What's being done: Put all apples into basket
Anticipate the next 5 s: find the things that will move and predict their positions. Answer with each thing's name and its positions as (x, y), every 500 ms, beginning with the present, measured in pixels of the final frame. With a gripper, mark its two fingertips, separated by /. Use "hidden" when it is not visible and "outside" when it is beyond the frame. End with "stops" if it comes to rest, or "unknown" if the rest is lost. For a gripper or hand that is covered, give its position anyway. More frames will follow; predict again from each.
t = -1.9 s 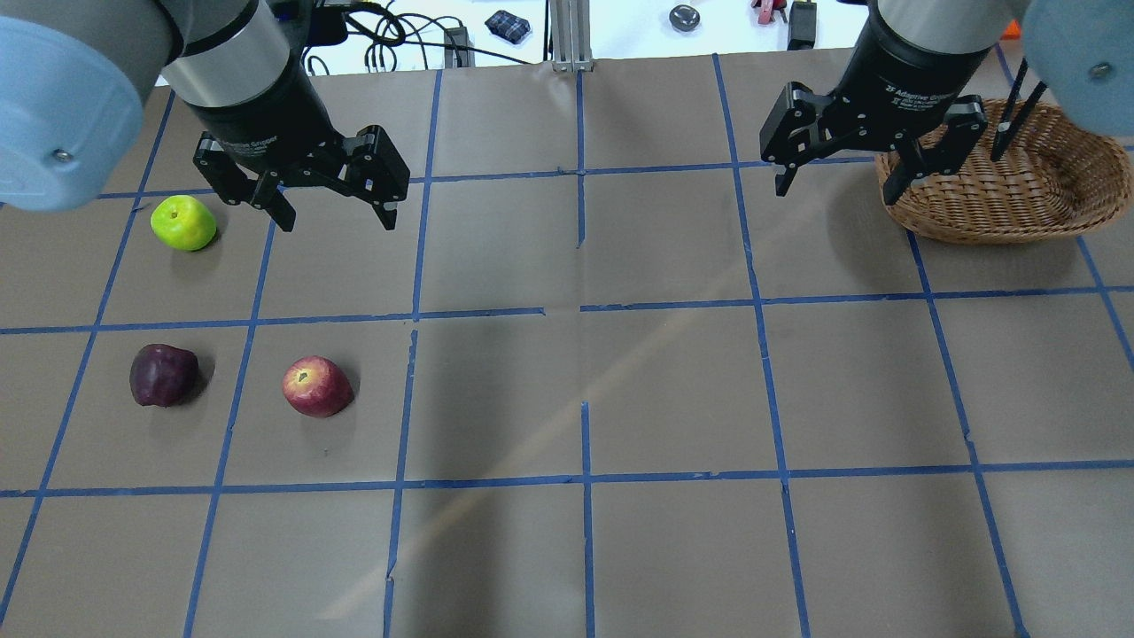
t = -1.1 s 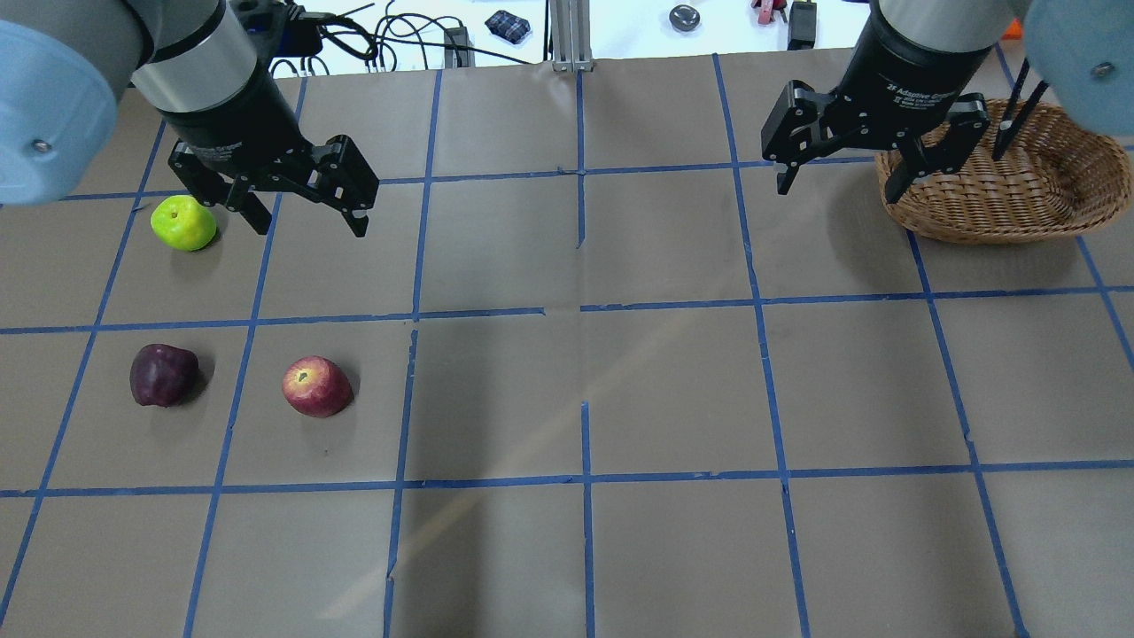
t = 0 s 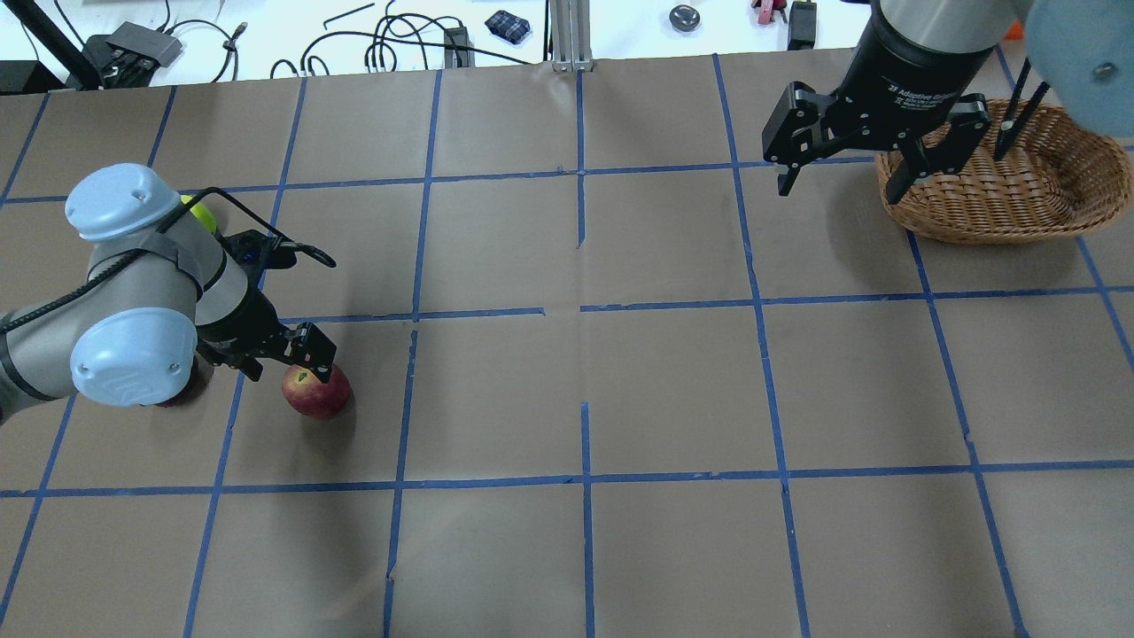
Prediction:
red apple: (317, 386) (317, 386) (320, 377) (374, 357) (473, 330) (554, 318) (578, 314) stops
robot's left gripper: (261, 372)/(325, 373) (279, 390)/(338, 391) (288, 390)/(336, 389) (337, 367)/(386, 355) (455, 344)/(503, 322) (539, 328)/(583, 305) (560, 328)/(604, 306) (536, 305)/(594, 277) (433, 282)/(498, 263) (283, 289)/(352, 289) (135, 310)/(199, 321)
robot's right gripper: (786, 188)/(885, 196) (785, 189)/(885, 196) (785, 187)/(884, 194) (784, 185)/(884, 192) (784, 188)/(883, 195) (784, 190)/(883, 197) (779, 198)/(876, 205) (773, 231)/(866, 238) (724, 220)/(808, 227) (635, 242)/(708, 247) (584, 273)/(652, 276)

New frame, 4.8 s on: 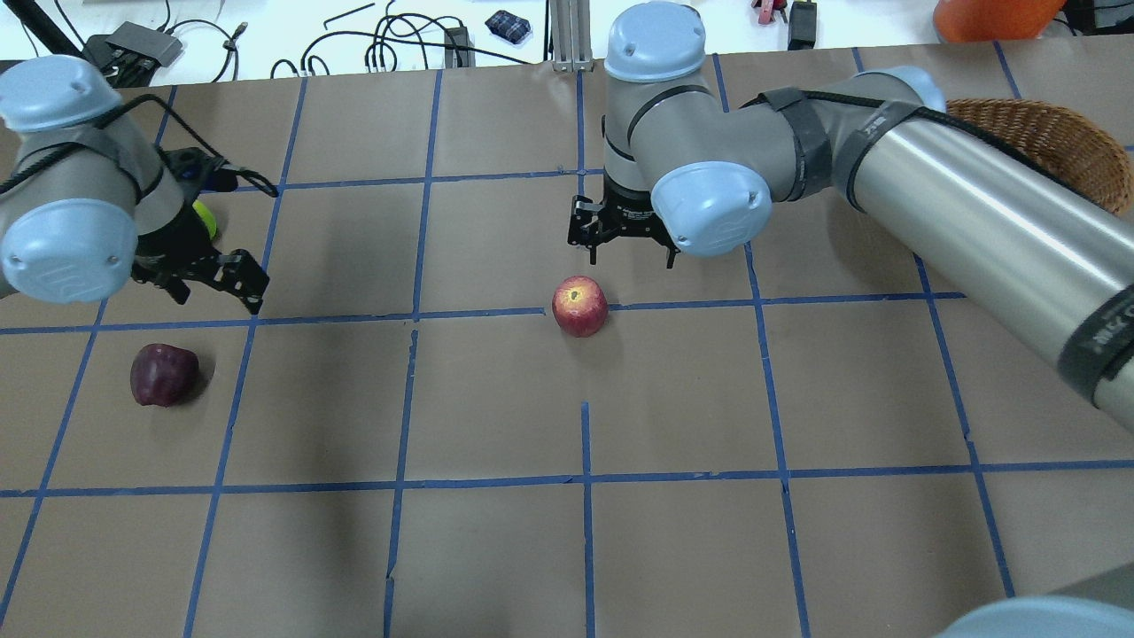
red apple: (579, 307) (579, 307) (581, 304) (584, 299) (587, 294) (671, 252) (801, 188) (964, 164) (1045, 166) (1063, 169) (1070, 172)
dark purple apple: (165, 376) (165, 376) (164, 374) (162, 372) (160, 369) (205, 349) (276, 317) (397, 275) (508, 283) (548, 286) (572, 287)
robot's left gripper: (191, 299)/(258, 307) (117, 333)/(179, 343) (126, 357)/(185, 367) (141, 365)/(198, 374) (151, 366)/(198, 374) (170, 349)/(216, 352) (240, 313)/(293, 308) (375, 270)/(431, 256) (482, 277)/(534, 262) (535, 304)/(584, 292) (540, 304)/(599, 287)
robot's right gripper: (599, 258)/(669, 262) (568, 288)/(634, 290) (555, 301)/(618, 302) (550, 310)/(612, 311) (558, 308)/(608, 308) (607, 248)/(660, 250) (755, 180)/(813, 182) (941, 162)/(1002, 158) (1030, 172)/(1088, 162) (1034, 171)/(1090, 160) (1041, 176)/(1096, 163)

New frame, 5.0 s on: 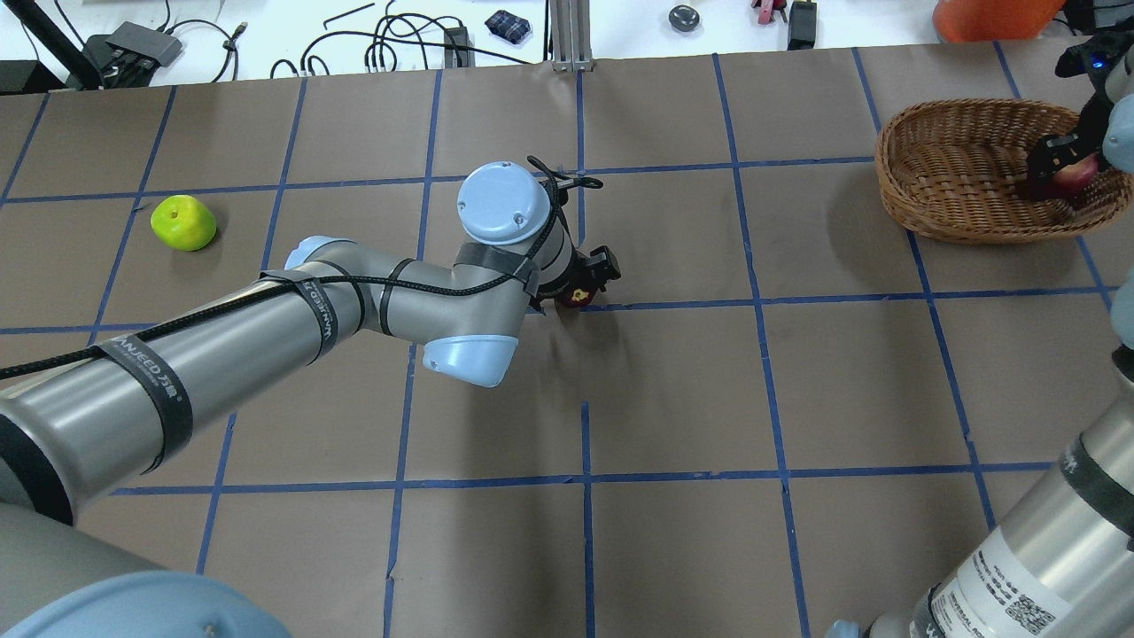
dark purple apple: (574, 287) (582, 292) (589, 296) (578, 300) (569, 303) (569, 303) (569, 303) (572, 302) (574, 301) (616, 256) (782, 168)
green apple: (182, 223) hidden hidden hidden (182, 223) (182, 223) (181, 223) (178, 223) (174, 223) (181, 216) (247, 214)
robot's left gripper: (540, 304)/(599, 286) (505, 290)/(566, 268) (388, 266)/(453, 247) (227, 253)/(292, 240) (157, 185)/(220, 180) (141, 169)/(201, 172) (141, 193)/(197, 197) (144, 210)/(197, 217) (144, 221)/(196, 227) (149, 216)/(195, 221) (215, 212)/(263, 212)
robot's right gripper: (1043, 177)/(1097, 164) (1051, 171)/(1120, 154) (1018, 137)/(1090, 117) (819, 147)/(892, 134) (619, 213)/(689, 201) (550, 257)/(615, 248) (549, 285)/(611, 276) (542, 294)/(603, 287) (544, 297)/(602, 292) (572, 259)/(624, 254) (757, 139)/(814, 136)

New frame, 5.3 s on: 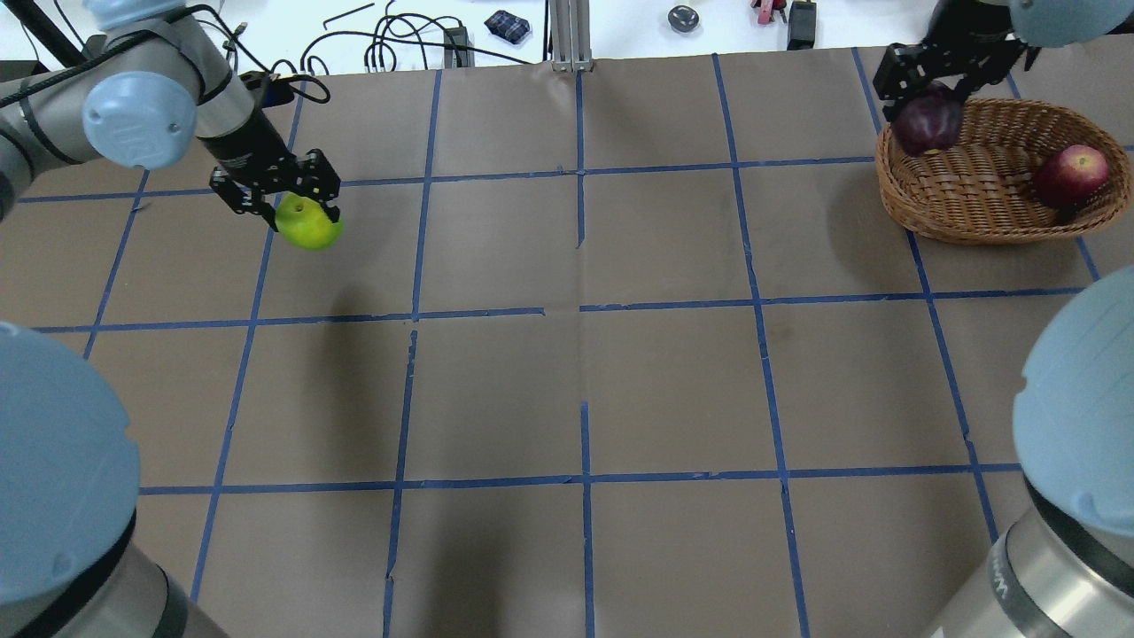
dark purple apple: (927, 122) (1007, 151) (1014, 162) (1009, 172) (1012, 170) (1012, 170) hidden (1012, 170) stops
green apple: (308, 220) (448, 220) (518, 254) (574, 294) (574, 294) (574, 294) (574, 294) (574, 294) (574, 294) (581, 285) (592, 269)
robot's left gripper: (285, 226)/(336, 218) (449, 238)/(499, 218) (529, 286)/(577, 263) (544, 300)/(601, 275) (525, 283)/(591, 258) (419, 289)/(503, 273) (310, 264)/(401, 255) (270, 249)/(360, 245) (266, 255)/(357, 250) stops
robot's right gripper: (890, 116)/(949, 108) (982, 149)/(1037, 136) (983, 164)/(1035, 151) (985, 170)/(1048, 156) (965, 137)/(1034, 122) (798, 139)/(868, 134) (643, 181)/(713, 182) (547, 249)/(611, 255) (541, 281)/(603, 288) (547, 296)/(605, 301) (562, 276)/(616, 283)

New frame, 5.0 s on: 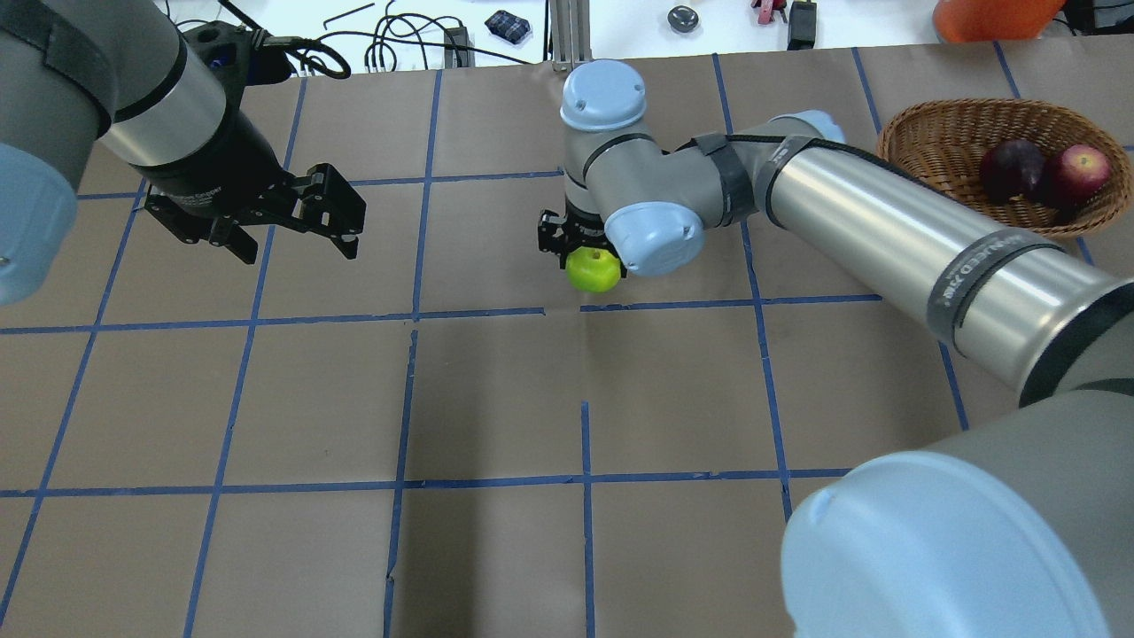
green apple: (594, 268) (777, 203) (946, 145) (969, 167) (963, 178) (957, 183) (957, 183) (957, 183) (957, 183) hidden hidden
robot's right gripper: (568, 267)/(622, 275) (728, 154)/(789, 164) (913, 144)/(975, 142) (936, 166)/(994, 162) (932, 177)/(995, 174) (967, 148)/(1041, 143) (984, 125)/(1073, 122) (908, 131)/(1003, 126) (874, 218)/(976, 210) (835, 267)/(937, 255) (819, 285)/(920, 269)

